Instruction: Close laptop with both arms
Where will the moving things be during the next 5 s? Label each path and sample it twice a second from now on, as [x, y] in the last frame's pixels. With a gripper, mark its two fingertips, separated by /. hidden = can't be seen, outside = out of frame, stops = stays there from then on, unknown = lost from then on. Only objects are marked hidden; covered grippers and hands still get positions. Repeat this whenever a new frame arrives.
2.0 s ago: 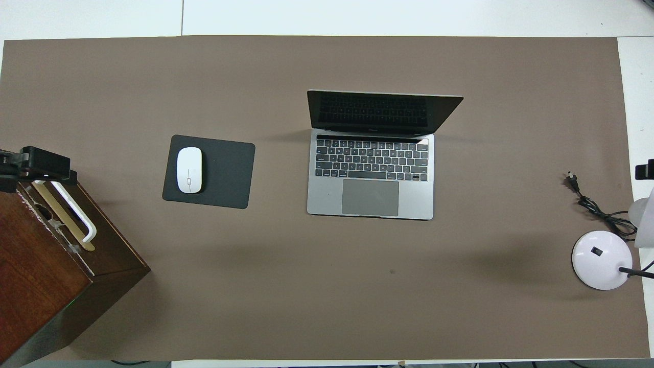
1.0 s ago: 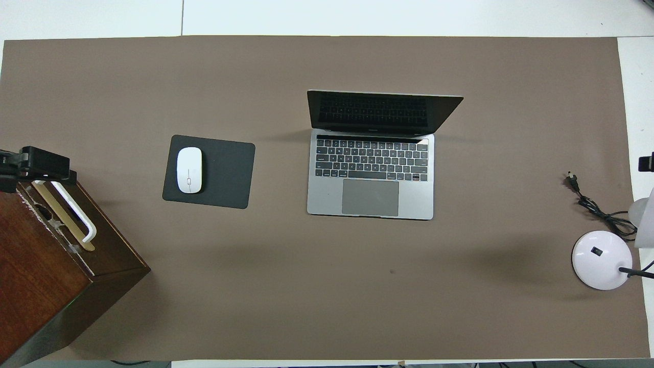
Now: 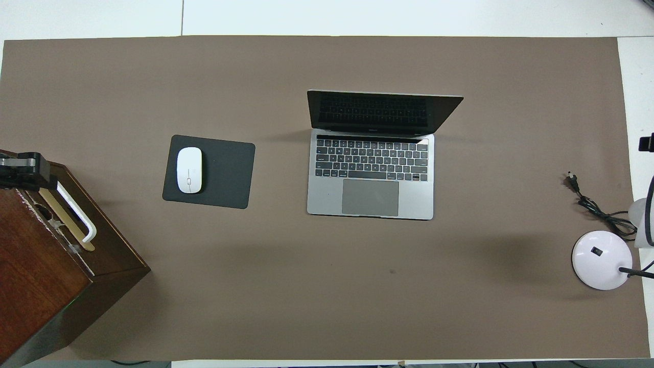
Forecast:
robot's left gripper: [52, 182]/[33, 184] [60, 178]/[59, 179] [131, 169]/[131, 169] [193, 178]/[193, 178] [255, 192]/[255, 192] [295, 201]/[294, 201] [308, 204]/[308, 204] [314, 203]/[313, 203] stops
robot's right gripper: outside/[645, 144] [648, 109]/[637, 108] [600, 62]/[600, 62] [520, 29]/[520, 29] [458, 46]/[458, 46] [428, 63]/[428, 63] [420, 70]/[419, 70] [418, 54]/[417, 54] [391, 61]/[390, 61] stops

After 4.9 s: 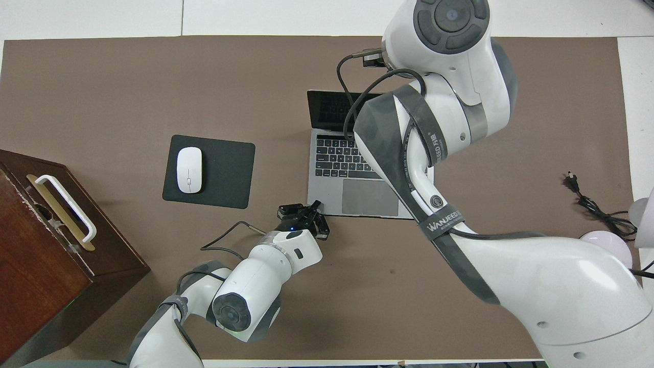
silver laptop: [375, 153] [375, 153] [375, 156] [374, 163] [372, 170] stops
robot's right gripper: [393, 61]/[393, 61] [390, 71]/[390, 71] [389, 92]/[388, 92] [382, 113]/[381, 113] [389, 120]/[389, 120] [399, 128]/[398, 127] [401, 125]/[401, 125] [400, 135]/[400, 135] [394, 141]/[394, 141] [392, 145]/[392, 145] [391, 147]/[391, 147]

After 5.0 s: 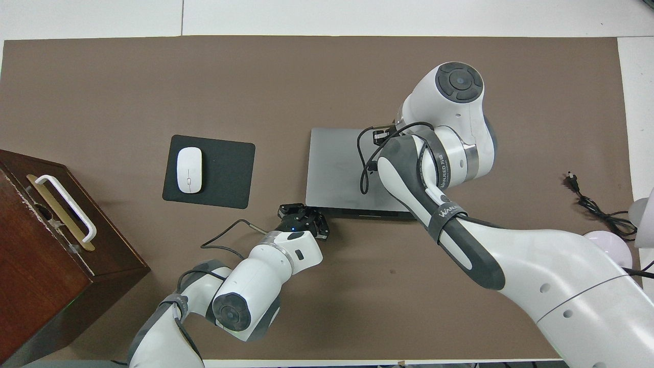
robot's left gripper: [319, 202]/[319, 202] [319, 202]/[319, 202] [319, 202]/[319, 202] [319, 202]/[319, 202] [321, 200]/[320, 200] [320, 203]/[320, 202] [312, 220]/[312, 219] [285, 231]/[285, 231] [254, 228]/[254, 228] [210, 217]/[206, 216] [177, 205]/[135, 197]
robot's right gripper: [391, 147]/[391, 147] [393, 146]/[393, 146] [449, 120]/[449, 120] [555, 100]/[530, 105] outside/[616, 122] outside/[598, 145] [625, 144]/[567, 146] [601, 143]/[546, 148] [606, 145]/[550, 149] [606, 145]/[551, 149] [605, 150]/[550, 154]

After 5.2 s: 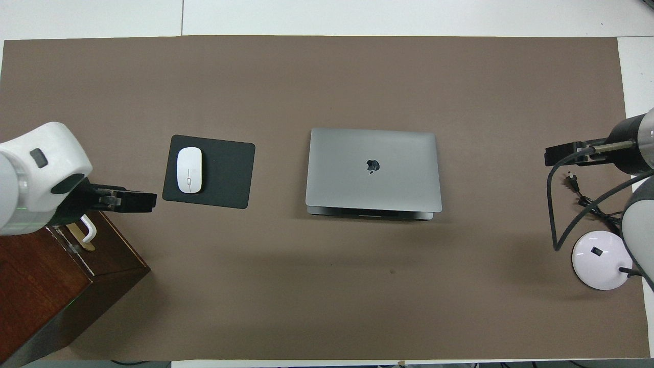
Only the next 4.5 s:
robot's left gripper: [150, 198]/[100, 192] [75, 178]/[17, 178] [40, 165]/outside [51, 172]/outside [59, 174]/[1, 177] [62, 175]/[5, 178] [64, 175]/[7, 179] stops
robot's right gripper: [603, 155]/[549, 159] [603, 164]/[549, 168] [607, 164]/[553, 168] [611, 164]/[556, 168] [611, 164]/[556, 168] [611, 164]/[557, 168] [617, 165]/[562, 167] [618, 165]/[563, 167] [615, 156]/[560, 160] [614, 156]/[559, 159]

